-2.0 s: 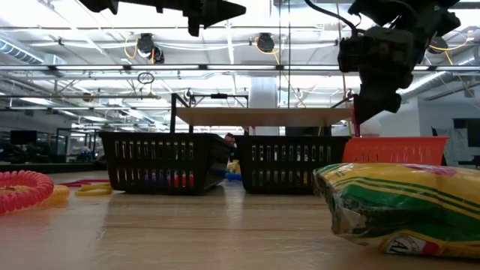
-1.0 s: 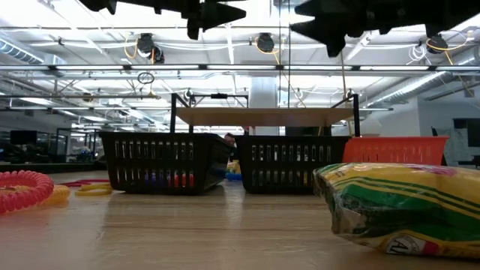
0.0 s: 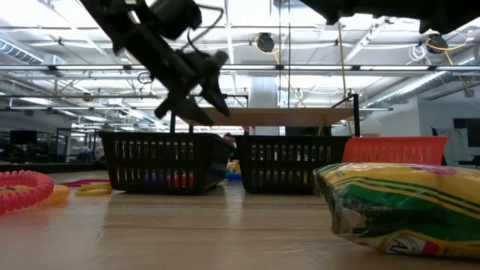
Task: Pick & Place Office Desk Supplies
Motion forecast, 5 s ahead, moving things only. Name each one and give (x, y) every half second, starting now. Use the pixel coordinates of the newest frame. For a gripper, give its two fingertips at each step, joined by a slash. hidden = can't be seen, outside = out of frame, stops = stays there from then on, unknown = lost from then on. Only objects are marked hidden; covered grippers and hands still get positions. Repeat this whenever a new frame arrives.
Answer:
robot's left gripper: (215, 121)/(229, 111) (222, 149)/(238, 141) (215, 160)/(233, 156) (211, 162)/(229, 158) (218, 167)/(236, 164) (219, 176)/(238, 173) (241, 159)/(257, 151) (232, 139)/(240, 138) (229, 136)/(231, 144) (229, 137)/(228, 145) (234, 135)/(227, 146)
robot's right gripper: outside outside outside outside outside outside outside outside outside/(291, 4) (294, 6)/(291, 11) (295, 11)/(291, 16)

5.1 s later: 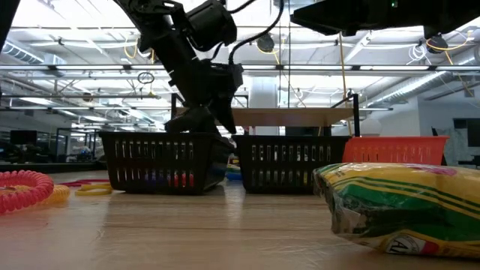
robot's left gripper: (235, 132)/(225, 145) (237, 144)/(219, 158) (237, 150)/(222, 164) (236, 157)/(221, 170) (219, 177)/(219, 177) (234, 163)/(234, 164) (247, 145)/(247, 145) (255, 101)/(255, 102) (243, 20)/(243, 20) (207, 20)/(207, 20) (200, 20)/(201, 21)
robot's right gripper: (295, 13)/(291, 17) (296, 20)/(292, 22) (297, 28)/(292, 29) (297, 28)/(292, 29) (297, 27)/(292, 29) (297, 28)/(292, 30) (297, 27)/(292, 30) (297, 24)/(292, 27) (297, 26)/(292, 31) (282, 63)/(281, 71) (264, 106)/(268, 112)

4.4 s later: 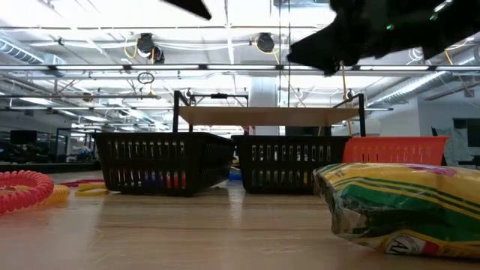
black slotted basket: (291, 164) (291, 164) (291, 164) (291, 164) (291, 164) (293, 152) (297, 147) (303, 158) (305, 164) stops
red slotted basket: (391, 160) (391, 160) (391, 160) (391, 160) (391, 160) (393, 157) (399, 159) stops
robot's left gripper: (212, 16)/(212, 16) (201, 20)/(202, 20) (199, 21)/(200, 22) (198, 24)/(199, 24) (196, 31)/(197, 31) stops
robot's right gripper: (291, 49)/(288, 57) (264, 101)/(267, 106) (266, 116)/(271, 122) (244, 141)/(249, 147) (244, 152)/(251, 155) (238, 166)/(246, 169) (234, 159)/(241, 160) (230, 151)/(237, 152) (238, 164)/(244, 163) (241, 164)/(254, 165) (239, 160)/(251, 161)

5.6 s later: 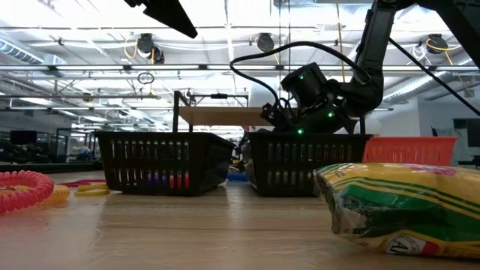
yellow snack packet: (227, 167) (227, 167) hidden hidden hidden hidden hidden hidden hidden hidden (205, 125)
robot's right gripper: (242, 165)/(253, 166) (241, 166)/(251, 167) (239, 164)/(249, 165) (229, 176)/(240, 177) (228, 179)/(242, 177) (227, 168)/(243, 167) (223, 165)/(238, 166) (219, 171)/(235, 171) (223, 172)/(231, 172) (221, 172)/(222, 172) (220, 149)/(220, 149)

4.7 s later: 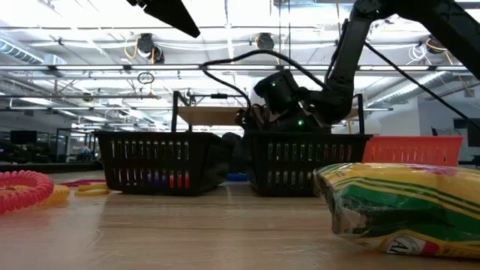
yellow snack packet: hidden (205, 125) (245, 65) (280, 43) (290, 86) (294, 144) (295, 156) stops
robot's left gripper: (199, 34)/(199, 34) (199, 34)/(200, 34) (201, 35)/(201, 35) (206, 48)/(206, 49) (221, 49)/(222, 48) (230, 44)/(231, 43) (232, 43)/(233, 42) (229, 52)/(229, 50) (224, 81)/(230, 69) (224, 133)/(236, 121) (219, 155)/(233, 145)
robot's right gripper: (221, 171)/(221, 171) (230, 131)/(230, 131) (266, 78)/(266, 78) (302, 59)/(302, 59) (318, 95)/(318, 95) (320, 105)/(317, 107) (304, 67)/(296, 79) (305, 12)/(301, 23) (302, 20)/(300, 27) (299, 31)/(299, 37) (299, 31)/(299, 36)

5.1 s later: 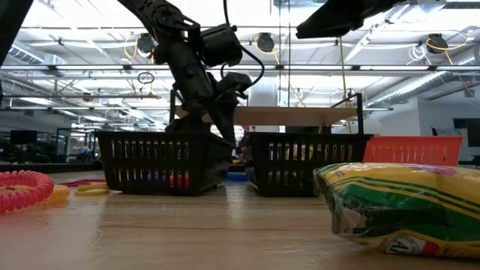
blue coil keychain: (238, 177) (238, 177) (238, 177) (238, 177) (238, 177) hidden hidden (258, 62) (231, 0) hidden (193, 1)
robot's left gripper: (218, 155)/(232, 146) (217, 158)/(231, 150) (218, 157)/(232, 149) (218, 157)/(232, 149) (221, 188)/(236, 180) (227, 185)/(228, 185) (241, 139)/(241, 139) (246, 62)/(246, 62) (224, 7)/(224, 7) outside (178, 6)/(178, 6)
robot's right gripper: (299, 30)/(298, 35) (299, 29)/(301, 33) (298, 28)/(300, 32) (298, 28)/(300, 32) (298, 27)/(300, 31) (298, 27)/(300, 31) (298, 27)/(300, 31) (299, 29)/(301, 34) (308, 39)/(309, 46) (314, 45)/(314, 53) (311, 36)/(311, 45)

